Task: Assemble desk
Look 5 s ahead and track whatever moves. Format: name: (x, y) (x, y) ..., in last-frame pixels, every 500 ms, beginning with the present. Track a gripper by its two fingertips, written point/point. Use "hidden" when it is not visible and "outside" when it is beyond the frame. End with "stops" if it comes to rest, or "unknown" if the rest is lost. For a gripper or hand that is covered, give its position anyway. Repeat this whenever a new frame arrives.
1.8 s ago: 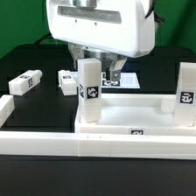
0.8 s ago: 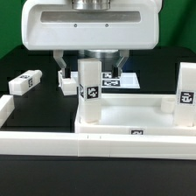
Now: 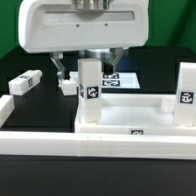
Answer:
white desk leg: (90, 91) (88, 91) stops
gripper: (67, 78)/(104, 74) (78, 77)/(95, 76) (78, 77)/(96, 77) (76, 75)/(91, 77) (79, 75)/(91, 78) (82, 76)/(87, 80) (86, 76)/(85, 81) (88, 74)/(92, 82) (78, 75)/(100, 81) (74, 76)/(107, 80) (70, 77)/(109, 79)

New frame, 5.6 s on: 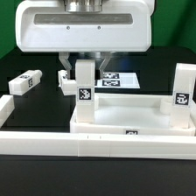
white desk leg: (85, 91) (86, 91) (87, 92) (89, 93) (90, 93) (90, 93) (90, 93) (90, 93) (90, 93) (89, 93) (88, 94)
white desk leg: (183, 96) (183, 96) (186, 95) stops
white desk top: (132, 116) (133, 116) (135, 116) stops
gripper: (75, 79)/(94, 79) (76, 78)/(94, 79) (78, 78)/(93, 80) (83, 78)/(91, 82) (85, 78)/(89, 82) (84, 75)/(101, 82) (77, 76)/(108, 82) (74, 78)/(112, 81) (74, 79)/(114, 80) (72, 80)/(100, 79) (77, 80)/(95, 79)

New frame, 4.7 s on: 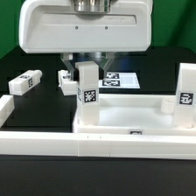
gripper: (77, 80)/(96, 79) (77, 80)/(95, 79) (76, 79)/(94, 80) (80, 79)/(94, 82) (83, 79)/(92, 82) (83, 78)/(91, 83) (76, 77)/(100, 84) (72, 78)/(105, 82) (71, 79)/(110, 81) (68, 81)/(109, 80) (77, 81)/(99, 80)

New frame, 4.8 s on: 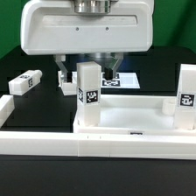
white desk leg: (89, 94) (87, 94) (85, 94) (83, 93) stops
white desk leg: (187, 97) (185, 98) (184, 99) (182, 99) stops
white desk top: (136, 118) (135, 118) (133, 118) (132, 118) stops
gripper: (71, 81)/(104, 79) (79, 81)/(96, 80) (77, 80)/(95, 80) (75, 79)/(91, 81) (73, 78)/(90, 81) (75, 62)/(108, 66) (93, 57)/(126, 61) (103, 59)/(131, 63) (109, 60)/(129, 65) (116, 64)/(123, 72) (124, 71)/(119, 81)

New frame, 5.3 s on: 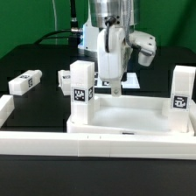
white desk leg: (82, 93) (83, 93) (83, 94) (85, 96) (84, 97) (82, 96) (86, 96) (102, 96) (124, 93) (146, 89) (163, 86)
white desk leg: (181, 99) (182, 99) (182, 99) (185, 100) (185, 100) (182, 97) (179, 92) (173, 81) (161, 70) (156, 65) (155, 63)
white desk top: (131, 118) (131, 118) (132, 118) (133, 120) (132, 119) (129, 118) (127, 115) (123, 111) (118, 107) (124, 104) (130, 103)
gripper: (121, 82)/(117, 94) (124, 94)/(121, 108) (124, 96)/(122, 108) (124, 100)/(124, 102) (124, 100)/(124, 102) (116, 96)/(116, 97) (114, 97)/(115, 98) (96, 96)/(98, 97) (88, 95)/(90, 96) (86, 96)/(89, 96) (98, 102)/(101, 102)

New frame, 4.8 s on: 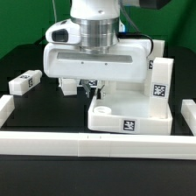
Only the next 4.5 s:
white desk leg: (160, 88) (167, 83) (169, 79) (165, 74) hidden hidden hidden hidden hidden hidden
white desk leg: (155, 63) hidden hidden hidden hidden hidden (73, 67) (87, 73) (92, 76) (91, 77)
white desk top: (130, 104) (129, 103) (126, 102) (119, 101) (117, 102) (115, 103) (113, 104) (131, 115) (137, 118) (136, 121)
white desk leg: (67, 82) (67, 82) (67, 82) hidden hidden hidden (60, 83) stops
gripper: (94, 98)/(97, 99) (96, 103)/(99, 103) (98, 104)/(100, 104) (96, 106)/(98, 105) (103, 108)/(105, 107) (107, 109)/(108, 108) (119, 112)/(119, 111) (137, 126)/(137, 124) (144, 128)/(144, 126) (141, 126)/(139, 112)

